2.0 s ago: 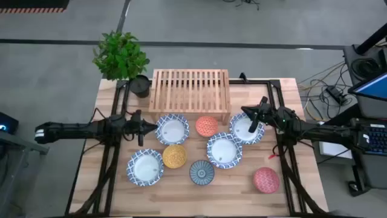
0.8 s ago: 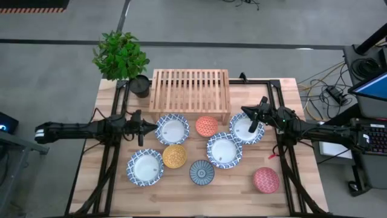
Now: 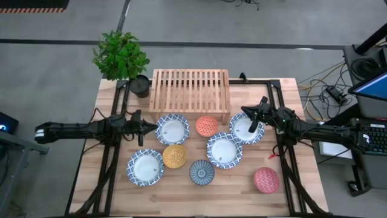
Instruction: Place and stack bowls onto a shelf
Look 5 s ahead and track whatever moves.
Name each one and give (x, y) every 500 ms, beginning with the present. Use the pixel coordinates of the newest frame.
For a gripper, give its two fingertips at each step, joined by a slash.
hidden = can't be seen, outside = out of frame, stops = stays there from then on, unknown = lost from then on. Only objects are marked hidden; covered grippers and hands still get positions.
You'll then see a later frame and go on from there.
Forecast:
robot's left gripper: (158, 127)/(158, 127) (158, 123)/(158, 123) (154, 116)/(154, 116) (155, 117)/(155, 117) (168, 130)/(168, 130) (174, 143)/(174, 143) (190, 142)/(190, 142) (185, 140)/(185, 140) (184, 136)/(186, 138) stops
robot's right gripper: (240, 108)/(240, 108) (240, 108)/(240, 108) (239, 110)/(239, 110) (238, 116)/(238, 116) (238, 120)/(238, 120) (238, 119)/(238, 119) (239, 115)/(239, 115) stops

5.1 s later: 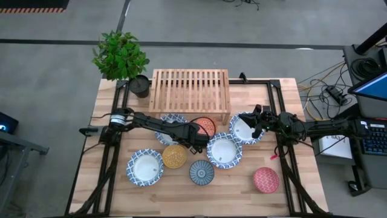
blue and white patterned bowl: (172, 130) (173, 130) (172, 131) (177, 131) (189, 135) (191, 113) (184, 102) (177, 90) (171, 84) stops
robot's left gripper: (185, 135)/(188, 139) (185, 138)/(187, 140) (183, 140)/(183, 140) (184, 139)/(184, 139) (190, 147)/(190, 147) (192, 129)/(192, 129) (190, 104)/(190, 104) (183, 91)/(183, 91) (178, 94)/(178, 94) (177, 95)/(178, 97) (174, 92)/(177, 97)

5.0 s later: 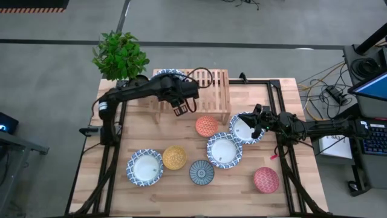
robot's left gripper: (174, 92)/(177, 97) (173, 103)/(175, 109) (172, 124)/(172, 131) (157, 119)/(157, 125) (154, 122)/(155, 128) stops
robot's right gripper: (238, 115)/(238, 115) (238, 116)/(238, 116) (231, 118)/(231, 118) (218, 117)/(218, 117) (217, 122)/(217, 122) (210, 130)/(210, 130) (201, 133)/(201, 133) (201, 135)/(201, 135) (201, 136)/(202, 135) (200, 135)/(203, 130) (202, 138)/(205, 132)

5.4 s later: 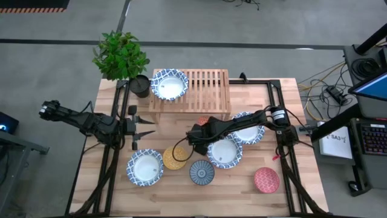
orange patterned bowl: (207, 126) (206, 128) (200, 130) (196, 117) (205, 88) (210, 80) (209, 82) stops
robot's left gripper: (155, 124)/(155, 130) (155, 124)/(155, 130) (155, 124)/(155, 130) (155, 124)/(155, 130) (155, 124)/(155, 130) (155, 124)/(155, 130) (155, 124)/(155, 130) (155, 124)/(155, 130) (155, 124)/(155, 130) (154, 123)/(154, 129) (152, 137)/(153, 142)
robot's right gripper: (203, 138)/(205, 134) (202, 138)/(202, 138) (197, 140)/(197, 140) (189, 131)/(189, 131) (200, 99)/(200, 98) (206, 90)/(206, 90) (204, 94)/(204, 94) (204, 93)/(205, 91) (201, 93)/(204, 88) (199, 104)/(201, 98) (206, 131)/(207, 125)

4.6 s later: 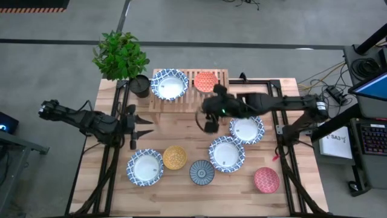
blue and white patterned bowl: (145, 167) (145, 167) (145, 167) (145, 167) (146, 166) (154, 163) (166, 101) (167, 94) (168, 87) (169, 81) (168, 82)
robot's left gripper: (153, 124)/(154, 130) (151, 142)/(152, 147) (143, 148)/(145, 153) (144, 149)/(146, 153) (145, 152)/(145, 152) (150, 146)/(150, 146) (149, 89)/(149, 89) (144, 70)/(144, 70) (155, 71)/(155, 71) (156, 71)/(156, 71) (152, 69)/(154, 70)
robot's right gripper: (200, 111)/(201, 105) (207, 134)/(208, 128) (220, 132)/(221, 127) (225, 131)/(225, 126) stops

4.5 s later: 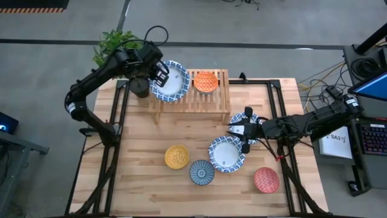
robot's left gripper: (156, 71)/(156, 71) (152, 69)/(154, 70) (151, 68)/(155, 71) (161, 83)/(164, 88) (159, 92)/(162, 96) (158, 97)/(160, 102) (159, 97)/(161, 101) (169, 111)/(170, 116) (167, 118)/(167, 123) (163, 121)/(162, 127) (163, 122)/(162, 127)
robot's right gripper: (226, 131)/(226, 126) (226, 131)/(226, 126) (226, 131)/(226, 126) (226, 131)/(226, 126) (226, 131)/(226, 126) (226, 131)/(226, 126) (226, 132)/(226, 126) (226, 132)/(227, 127) (221, 135)/(222, 131) (216, 137)/(218, 133) (232, 142)/(235, 139)

